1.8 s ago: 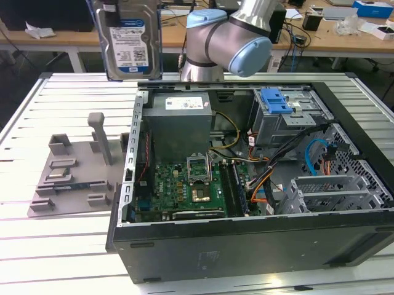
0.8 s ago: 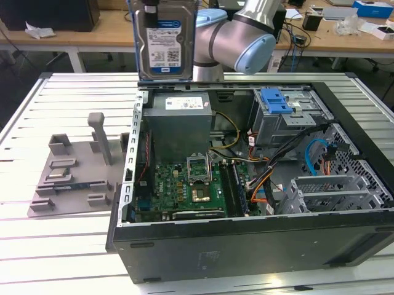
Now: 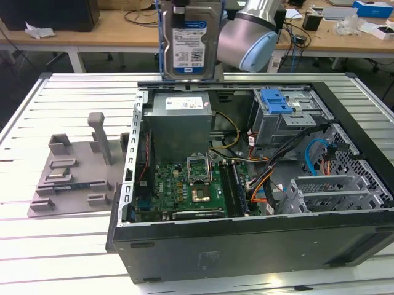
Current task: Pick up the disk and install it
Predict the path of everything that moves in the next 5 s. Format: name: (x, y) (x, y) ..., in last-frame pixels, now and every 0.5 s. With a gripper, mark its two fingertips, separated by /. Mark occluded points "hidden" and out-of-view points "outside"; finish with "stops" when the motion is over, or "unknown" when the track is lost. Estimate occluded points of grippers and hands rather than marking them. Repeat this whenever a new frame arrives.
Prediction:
hard disk in blue caddy: (191, 38) (203, 39) (215, 39) (221, 42) (224, 45) (228, 48) (229, 52) (231, 56) (232, 59) (233, 63) (235, 67)
gripper: (176, 22)/(177, 28) (192, 22)/(194, 29) (207, 23)/(209, 29) (212, 24)/(215, 30) (215, 27)/(218, 34) (217, 32)/(220, 39) (218, 37)/(222, 44) (219, 40)/(223, 48) (220, 43)/(224, 52) (222, 47)/(225, 56) (223, 51)/(226, 60)

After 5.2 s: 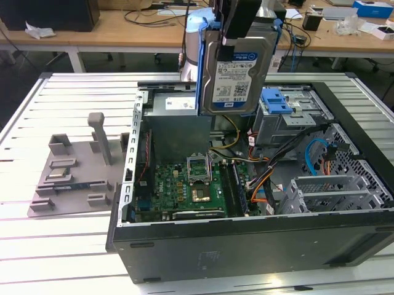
hard disk in blue caddy: (236, 69) (237, 73) (239, 77) (240, 81) (242, 87) (244, 92) (245, 97) (247, 102) (248, 107) (250, 111) (252, 116)
gripper: (223, 53)/(227, 62) (224, 57)/(228, 67) (226, 61)/(230, 71) (227, 65)/(231, 76) (228, 70)/(232, 81) (230, 76)/(234, 87) (231, 81)/(236, 93) (233, 86)/(238, 99) (234, 90)/(239, 103) (235, 95)/(241, 109) (236, 99)/(242, 114)

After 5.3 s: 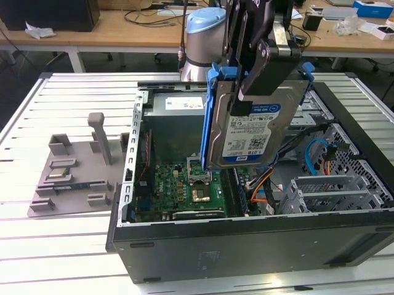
hard disk in blue caddy: (253, 119) (255, 124) (257, 130) (259, 137) (262, 144) (263, 149) (266, 156) (270, 161) (282, 159) (294, 156) (318, 152)
gripper: (237, 102)/(243, 116) (239, 108)/(245, 123) (240, 112)/(246, 128) (242, 118)/(248, 135) (244, 125)/(250, 143) (245, 130)/(252, 149) (247, 136)/(254, 156) (248, 143)/(256, 163) (249, 139)/(256, 159) (269, 137)/(278, 157) (295, 135)/(305, 155)

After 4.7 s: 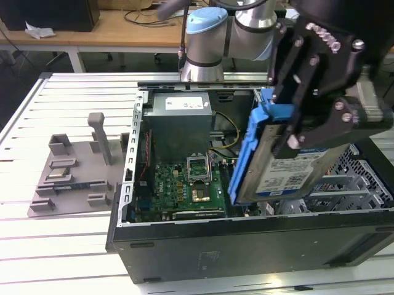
hard disk in blue caddy: (299, 155) (328, 149) (342, 143) (354, 139) (364, 137) (364, 138) (364, 139) (364, 139) (362, 144) (359, 151) (355, 156)
gripper: (278, 136)/(286, 156) (309, 134)/(319, 152) (327, 128)/(338, 145) (347, 122)/(358, 139) (355, 122)/(367, 139) (355, 122)/(367, 139) (355, 122)/(367, 139) (355, 124)/(366, 140) (355, 129)/(365, 145) (352, 133)/(362, 149) (348, 138)/(357, 154)

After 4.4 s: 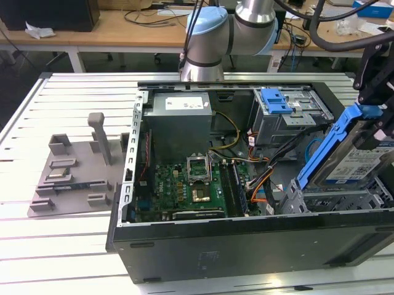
hard disk in blue caddy: (360, 149) (356, 155) (351, 161) (347, 167) (344, 171) (342, 174) (340, 176) (339, 178) (333, 183) (329, 189) (325, 194)
gripper: (352, 133)/(362, 149) (349, 137)/(359, 153) (344, 144)/(353, 159) (340, 150)/(348, 165) (337, 153)/(345, 169) (335, 157)/(343, 172) (333, 159)/(341, 175) stops

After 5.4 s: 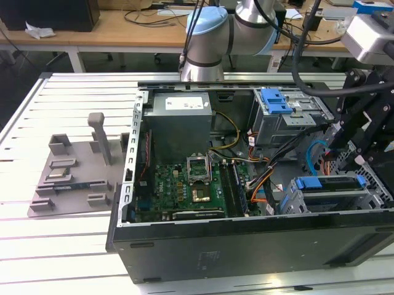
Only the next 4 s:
gripper: (336, 150)/(346, 170) (335, 150)/(341, 161) (336, 152)/(337, 153) (336, 152)/(336, 153) (346, 150)/(346, 150) (347, 148)/(347, 148) (348, 144)/(348, 144) (349, 142)/(349, 143) (345, 137)/(353, 148)

